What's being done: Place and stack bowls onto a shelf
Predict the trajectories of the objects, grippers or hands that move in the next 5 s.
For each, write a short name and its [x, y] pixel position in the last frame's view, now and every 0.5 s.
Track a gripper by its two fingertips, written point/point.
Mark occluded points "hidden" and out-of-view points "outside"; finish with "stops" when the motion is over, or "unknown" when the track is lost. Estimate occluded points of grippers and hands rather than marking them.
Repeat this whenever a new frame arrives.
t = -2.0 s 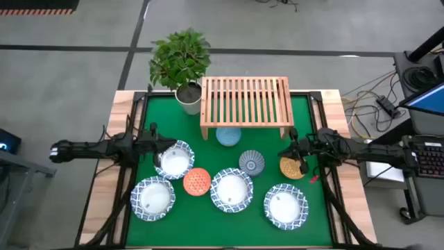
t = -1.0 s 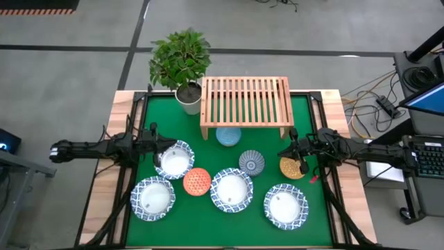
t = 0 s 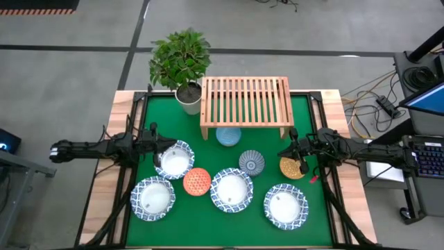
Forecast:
robot's left gripper: [177, 141]/[177, 141] [177, 140]/[177, 140] [177, 139]/[177, 139] [169, 128]/[169, 128] [164, 125]/[164, 125] [199, 154]/[199, 155] [214, 188]/[214, 188] [225, 200]/[225, 200] [226, 204]/[227, 212] [226, 206]/[226, 212] [229, 209]/[229, 209]
robot's right gripper: [277, 156]/[277, 156] [276, 154]/[276, 154] [275, 146]/[275, 146] [276, 147]/[276, 147] [285, 166]/[285, 165] [297, 162]/[297, 162] [284, 153]/[284, 153] [283, 155]/[283, 155] stops

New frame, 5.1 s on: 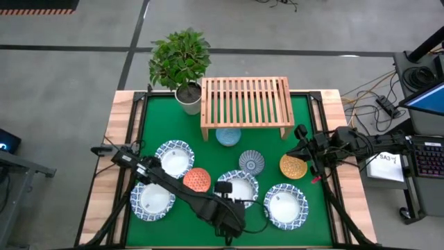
blue and white patterned paper bowl: [237, 190] [241, 153] [234, 114] [227, 97] stops
robot's left gripper: [230, 206]/[230, 206] [234, 169]/[234, 169] [229, 126]/[229, 126] [223, 110]/[223, 110] [223, 108]/[223, 112] [224, 116]/[225, 124] [221, 129]/[220, 138] [202, 155]/[201, 165] [189, 150]/[191, 158] [186, 146]/[188, 154] [186, 147]/[188, 154]
robot's right gripper: [282, 156]/[282, 156] [282, 156]/[282, 156] [281, 156]/[281, 156] [281, 158]/[281, 158] [281, 158]/[281, 158] [279, 153]/[279, 153] [277, 153]/[277, 153] [263, 152]/[263, 151] [250, 159]/[250, 159] [247, 170]/[247, 170] [241, 177]/[241, 176]

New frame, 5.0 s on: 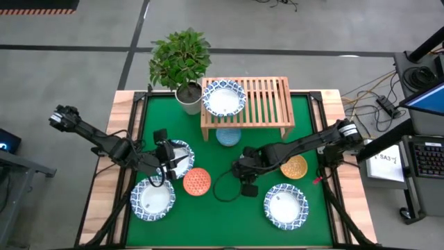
grey striped bowl: [251, 162] [251, 162] [251, 162] [249, 162] [244, 160] [257, 129] [270, 98] [267, 97] stops
robot's left gripper: [186, 147]/[188, 154] [186, 146]/[188, 154] [186, 146]/[188, 154] [186, 146]/[188, 154] [187, 146]/[189, 154] [189, 145]/[191, 153] [188, 137]/[191, 145] stops
robot's right gripper: [241, 177]/[241, 176] [245, 175]/[246, 167] [244, 177]/[245, 171] [244, 175]/[244, 175] [236, 183]/[236, 183] [244, 161]/[244, 161] [264, 112]/[264, 112] [260, 111]/[260, 111] [262, 105]/[262, 105] stops

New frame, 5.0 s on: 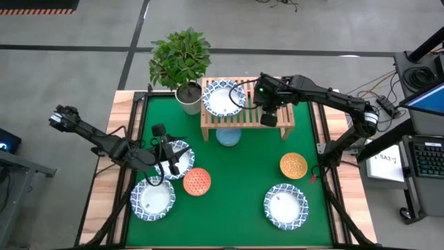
robot's right gripper: [263, 106]/[263, 105] [260, 107]/[261, 101] [257, 100]/[259, 93] [249, 115]/[252, 108] [242, 154]/[243, 146] [238, 167]/[239, 160] [262, 168]/[266, 164] [276, 169]/[282, 165] [281, 169]/[286, 166] [276, 168]/[282, 164] [274, 169]/[279, 166]

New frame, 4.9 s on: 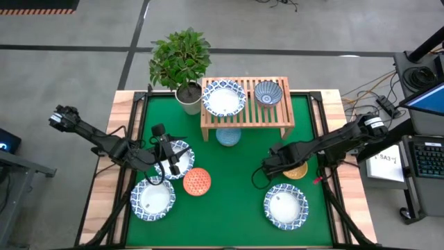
yellow patterned bowl: [293, 165] [279, 166] [265, 166] [256, 157] [256, 133] [257, 108] [267, 91] [269, 85] stops
robot's right gripper: [275, 169]/[281, 165] [276, 167]/[276, 167] [263, 171]/[263, 171] [241, 184]/[241, 184] [229, 170]/[229, 169] [248, 126]/[248, 126] [259, 104]/[259, 104] [260, 95]/[260, 95] [263, 96]/[263, 96] [264, 99]/[264, 99] [263, 101]/[263, 101]

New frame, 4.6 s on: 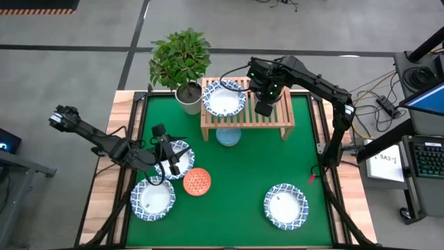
robot's left gripper: [188, 138]/[191, 146] [188, 138]/[191, 146] [188, 138]/[191, 146] [188, 138]/[191, 146] [188, 138]/[191, 146] [188, 138]/[191, 146] [188, 138]/[192, 146] [190, 140]/[193, 148] [190, 140]/[193, 148] [191, 141]/[194, 148] [195, 163]/[197, 170]
robot's right gripper: [263, 100]/[263, 100] [263, 101]/[263, 101] [263, 101]/[263, 101] [263, 102]/[264, 99] [266, 98]/[268, 95] [269, 101]/[269, 101] [265, 98]/[265, 98] [265, 99]/[265, 99] [266, 96]/[266, 96] [265, 116]/[265, 116] [259, 144]/[259, 144]

